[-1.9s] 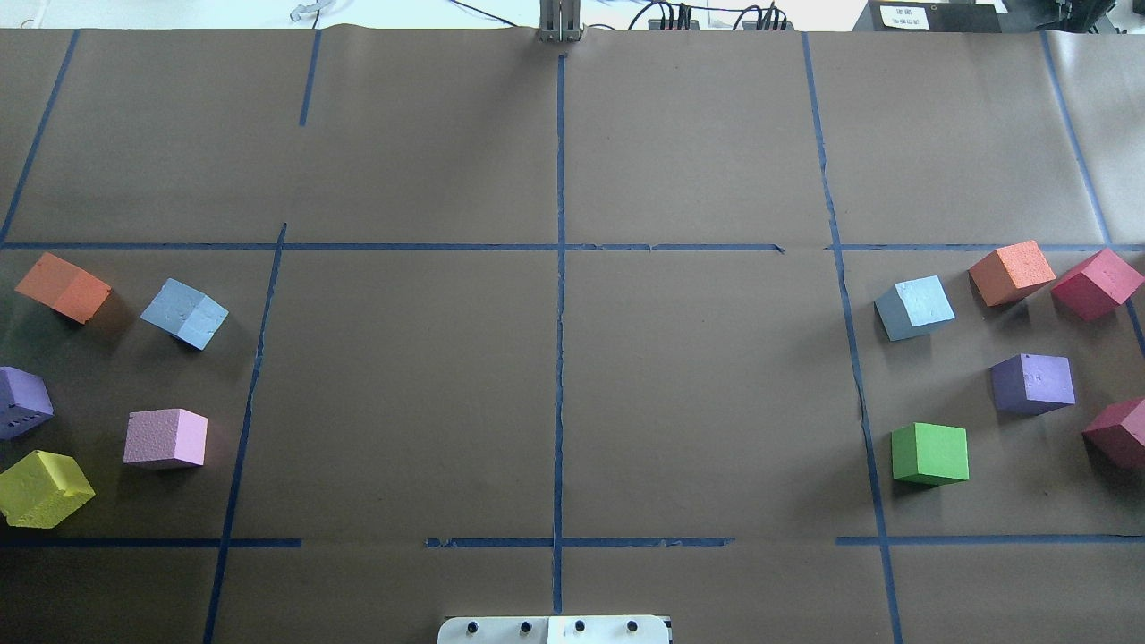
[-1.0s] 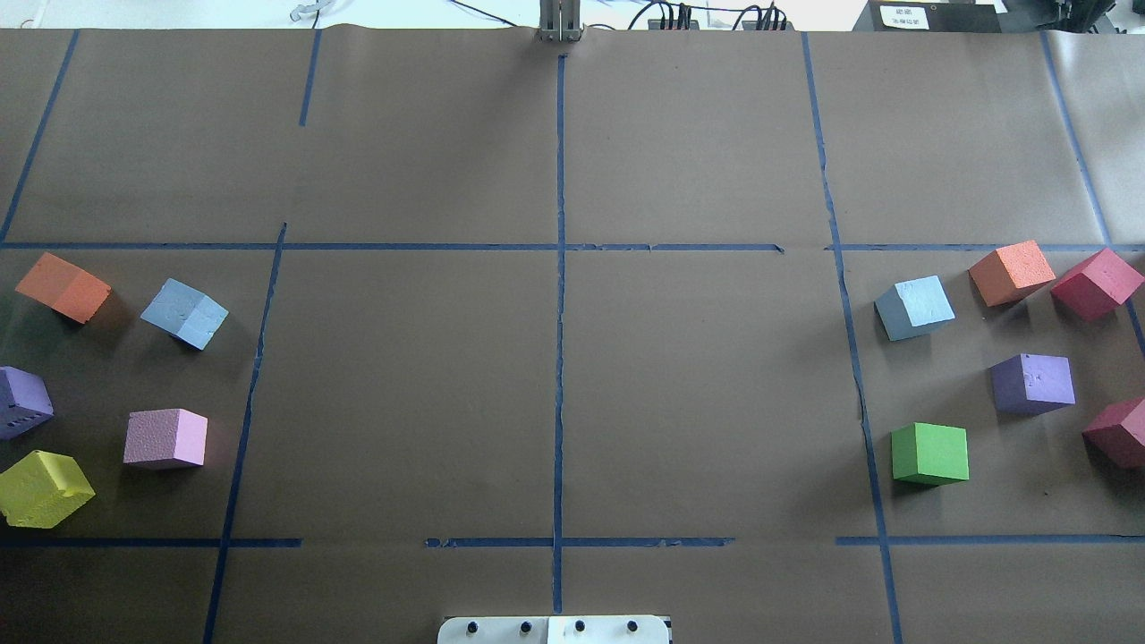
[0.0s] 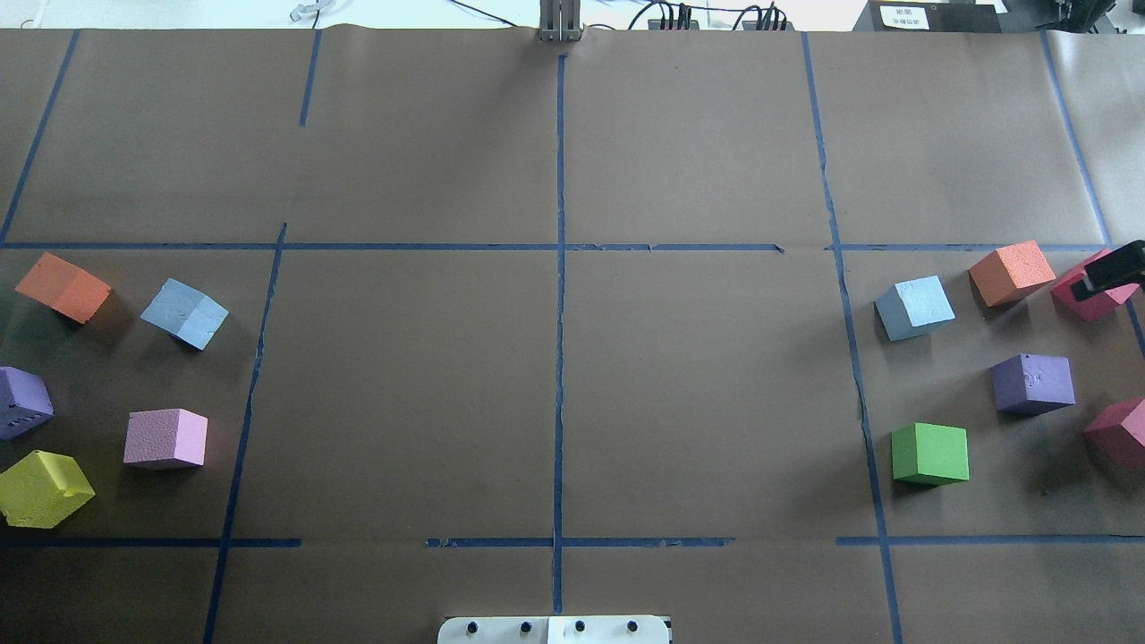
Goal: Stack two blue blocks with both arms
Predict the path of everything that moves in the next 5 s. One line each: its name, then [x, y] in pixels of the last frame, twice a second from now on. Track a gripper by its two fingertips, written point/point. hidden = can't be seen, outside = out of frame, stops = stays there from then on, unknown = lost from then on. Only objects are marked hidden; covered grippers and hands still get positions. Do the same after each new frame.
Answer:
light blue block: [914, 308] [914, 308] [914, 308] [914, 308] [914, 308] [772, 308] [614, 321] [545, 336] stops
robot's left gripper: outside outside outside outside outside outside outside outside outside [84, 262]/[135, 297] [137, 291]/[183, 329]
robot's right gripper: [1053, 295]/[1115, 290] [958, 299]/[1020, 294] [895, 307]/[955, 299] [886, 303]/[946, 294] [884, 311]/[938, 302] [779, 296]/[818, 296] [585, 309]/[626, 317] [528, 329]/[566, 338] [509, 327]/[569, 339] [565, 295]/[635, 310] [621, 295]/[692, 304]

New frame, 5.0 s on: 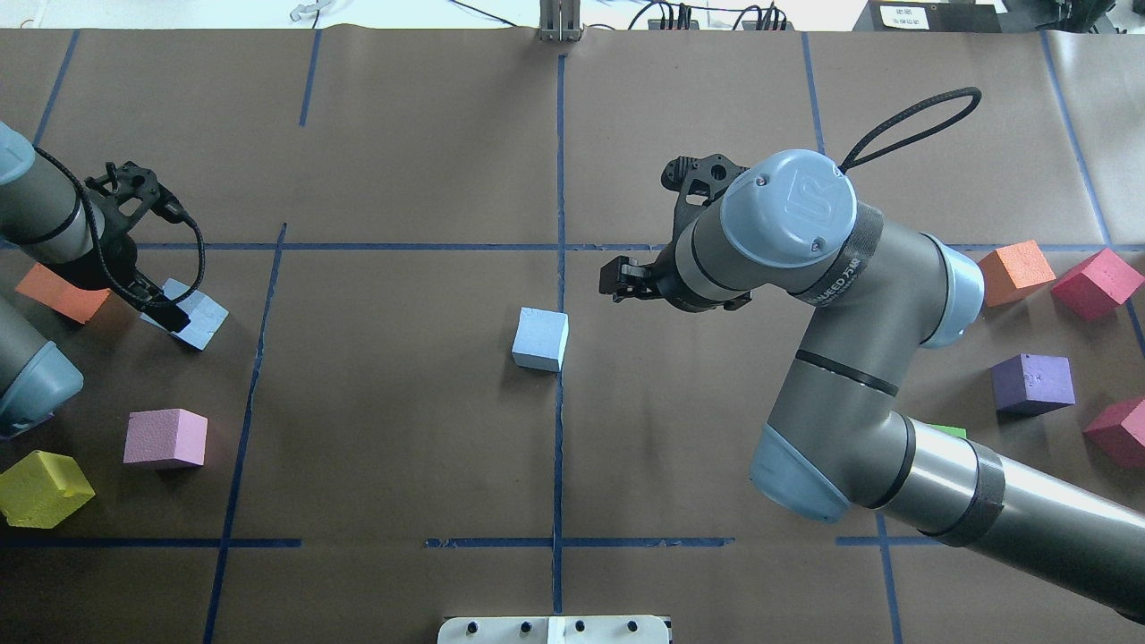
light blue block: [184, 313] [184, 313] [184, 313] [229, 294] [317, 284] [461, 294] [519, 320] [531, 325] stops
robot's left gripper: [136, 289]/[182, 327] [143, 307]/[189, 343] [161, 301]/[204, 335] [185, 302]/[212, 323] [315, 284]/[348, 295] [464, 288]/[501, 298] [503, 322]/[540, 334] [518, 326]/[555, 337] [520, 325]/[556, 336] [513, 314]/[551, 325] [504, 307]/[570, 328]
robot's right gripper: [620, 295]/[691, 304] [627, 301]/[697, 309] [625, 308]/[695, 316] [626, 309]/[696, 317] [685, 302]/[754, 309] [739, 304]/[806, 309] stops

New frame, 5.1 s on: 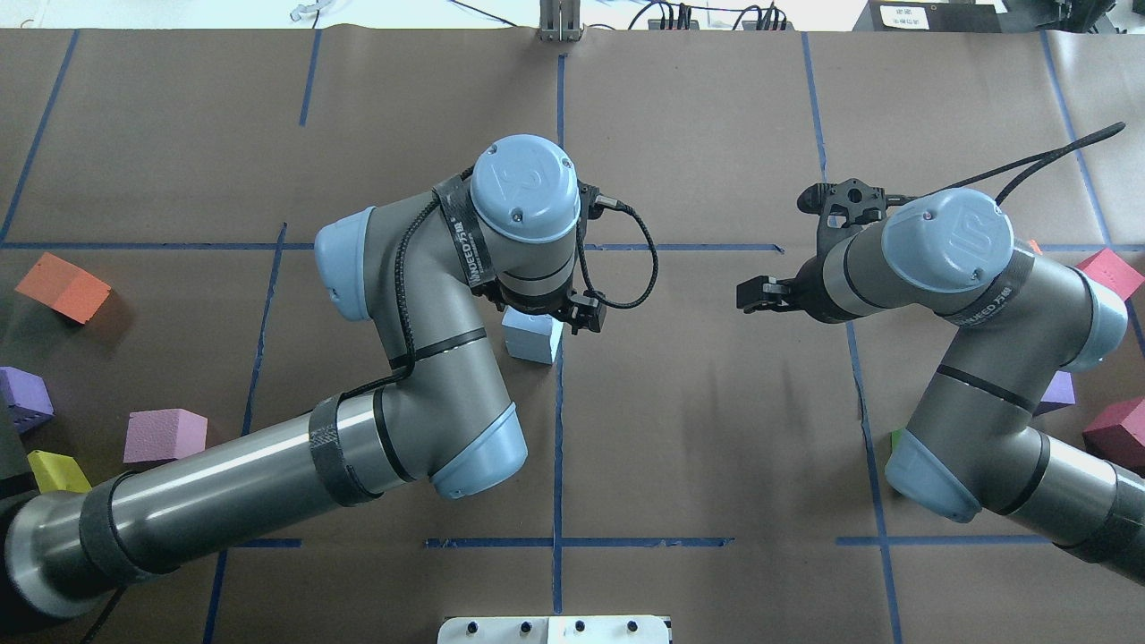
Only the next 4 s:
robot's left gripper: [504, 304]/[571, 325] [461, 246]/[535, 268] [232, 199]/[300, 234] outside/[24, 189] outside outside outside outside outside
robot's right gripper: [748, 305]/[815, 309] [785, 283]/[852, 288] [985, 220]/[1053, 221] outside outside outside stops

